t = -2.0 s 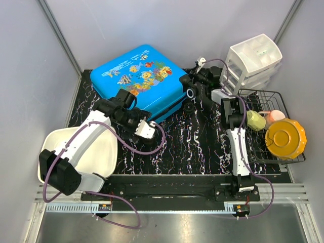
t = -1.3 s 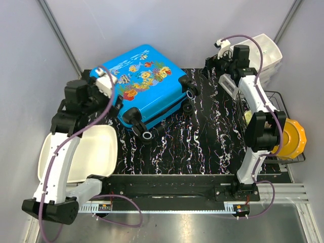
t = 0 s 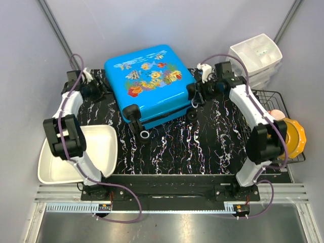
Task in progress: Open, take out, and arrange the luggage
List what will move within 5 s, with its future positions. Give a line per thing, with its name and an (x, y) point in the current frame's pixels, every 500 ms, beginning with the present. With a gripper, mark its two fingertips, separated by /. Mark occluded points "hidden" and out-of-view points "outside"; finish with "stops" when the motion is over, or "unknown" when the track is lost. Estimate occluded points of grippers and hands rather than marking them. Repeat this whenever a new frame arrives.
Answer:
blue fish-print suitcase: (151, 88) (169, 88) (167, 88) (160, 88) (159, 88) (159, 88) (159, 88) (160, 88) (160, 88) (159, 89) (154, 91)
robot's left gripper: (107, 98)/(114, 92) (116, 72)/(127, 70) (106, 88)/(119, 92) (109, 96)/(121, 100) (142, 119)/(151, 129) (157, 127)/(166, 137) (158, 127)/(164, 133) (158, 129)/(163, 135) (158, 129)/(163, 135) (154, 129)/(159, 134) (130, 129)/(135, 134)
robot's right gripper: (194, 103)/(200, 100) (190, 125)/(200, 116) (204, 119)/(210, 114) (173, 125)/(178, 118) (197, 115)/(207, 108) (199, 121)/(210, 114) (197, 122)/(207, 115) (191, 125)/(199, 118) (183, 122)/(190, 115) (193, 118)/(193, 118) (199, 110)/(199, 110)

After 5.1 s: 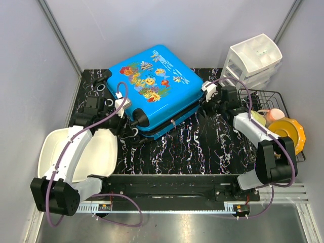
blue fish-print suitcase: (153, 92) (154, 93) (154, 93) (154, 93) (154, 93) (154, 93) (153, 93) (149, 92) (145, 90) (143, 89) (146, 91)
robot's left gripper: (129, 129)/(134, 134) (133, 131)/(139, 137) (134, 132)/(139, 137) (134, 132)/(139, 138) (134, 132)/(139, 137) (134, 132)/(139, 137) (129, 131)/(134, 136) (118, 127)/(123, 132) (115, 124)/(121, 129) (115, 124)/(120, 129) (90, 101)/(101, 97)
robot's right gripper: (197, 111)/(202, 107) (173, 133)/(181, 125) (174, 132)/(182, 126) (172, 126)/(177, 123) (172, 126)/(176, 124) (176, 127)/(176, 127) (192, 113)/(192, 113) (204, 99)/(204, 99) (197, 89)/(197, 89) (189, 81)/(189, 81) (193, 91)/(193, 91)

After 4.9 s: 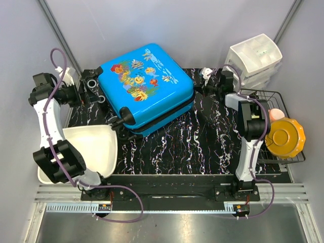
blue fish-print suitcase: (145, 90) (153, 95) (153, 95) (153, 95) (153, 95) (152, 95) stops
robot's left gripper: (88, 102)/(101, 99) (114, 92)/(122, 88) (110, 76)/(122, 75) (86, 97)/(97, 86) (95, 96)/(100, 81) (99, 89)/(103, 77) (101, 89)/(104, 76) (100, 95)/(103, 82) (99, 90)/(102, 78) (98, 89)/(101, 81) (96, 88)/(100, 81)
robot's right gripper: (192, 88)/(192, 88) (198, 105)/(198, 105) (186, 126)/(186, 126) (182, 128)/(182, 128) (182, 128)/(182, 128) (177, 128)/(177, 128) (175, 128)/(175, 128) (175, 128)/(175, 128) (175, 128)/(175, 128) (178, 125)/(178, 125) (195, 102)/(195, 102)

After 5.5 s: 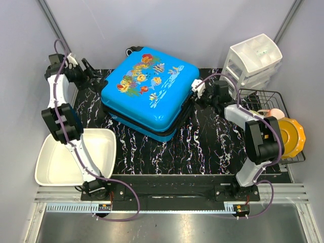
blue fish-print suitcase: (150, 94) (139, 95) (132, 96) (133, 96) (133, 95) (133, 95) (134, 95) (137, 96) (138, 96) (139, 96) (144, 97)
robot's left gripper: (91, 85)/(101, 76) (75, 67)/(93, 70) (152, 129)/(157, 138) (161, 126)/(168, 135) (165, 122)/(172, 131) (163, 121)/(174, 130) (165, 123)/(169, 126) (169, 126)/(169, 126) (168, 124)/(179, 135) (169, 128)/(170, 129) (170, 139)/(171, 141)
robot's right gripper: (192, 100)/(192, 100) (172, 112)/(172, 112) (170, 114)/(170, 114) (174, 112)/(174, 112) (177, 110)/(177, 110) (177, 109)/(177, 109) (178, 108)/(178, 108) (182, 111)/(182, 111) (184, 112)/(184, 112) (186, 110)/(186, 110) (194, 117)/(194, 117)

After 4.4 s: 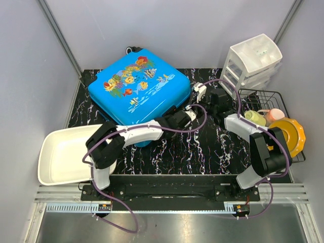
blue fish-print suitcase: (139, 96) (143, 98) (154, 97) (156, 97) (154, 95) (150, 93) (146, 92) (147, 90) (149, 90) (152, 90) (154, 90)
robot's left gripper: (169, 128)/(172, 132) (170, 137)/(171, 139) (168, 143)/(168, 145) (166, 143)/(166, 145) (161, 140)/(160, 142) (153, 139)/(152, 141) (143, 139)/(143, 141) (146, 134)/(145, 143) (169, 105)/(174, 121) (114, 52)/(129, 52) (102, 77)/(111, 69)
robot's right gripper: (186, 110)/(186, 110) (190, 116)/(190, 116) (206, 119)/(206, 119) (207, 109)/(207, 109) (200, 103)/(200, 103) (194, 105)/(194, 105) (189, 110)/(189, 110) (191, 103)/(191, 103) (199, 93)/(207, 88) (200, 88)/(212, 81) (172, 96)/(181, 88)

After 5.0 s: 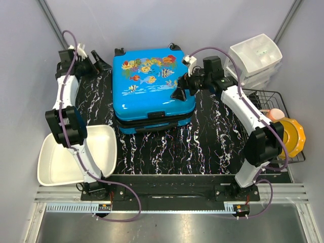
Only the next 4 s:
blue fish-print suitcase: (153, 90) (171, 93) (185, 96) (189, 97) (189, 97) (185, 98) (170, 94) (158, 88) (158, 88)
robot's left gripper: (102, 74)/(112, 67) (128, 95)/(135, 92) (116, 82)/(123, 80) (126, 76)/(135, 71) (138, 78)/(146, 69) (138, 80)/(143, 73) (114, 97)/(118, 89) (111, 102)/(115, 93) (110, 96)/(113, 85)
robot's right gripper: (172, 96)/(181, 88) (200, 91)/(213, 87) (215, 102)/(230, 99) (221, 117)/(230, 115) (219, 129)/(233, 128) (214, 124)/(227, 124) (200, 112)/(210, 110) (199, 93)/(213, 88) (197, 106)/(206, 96)

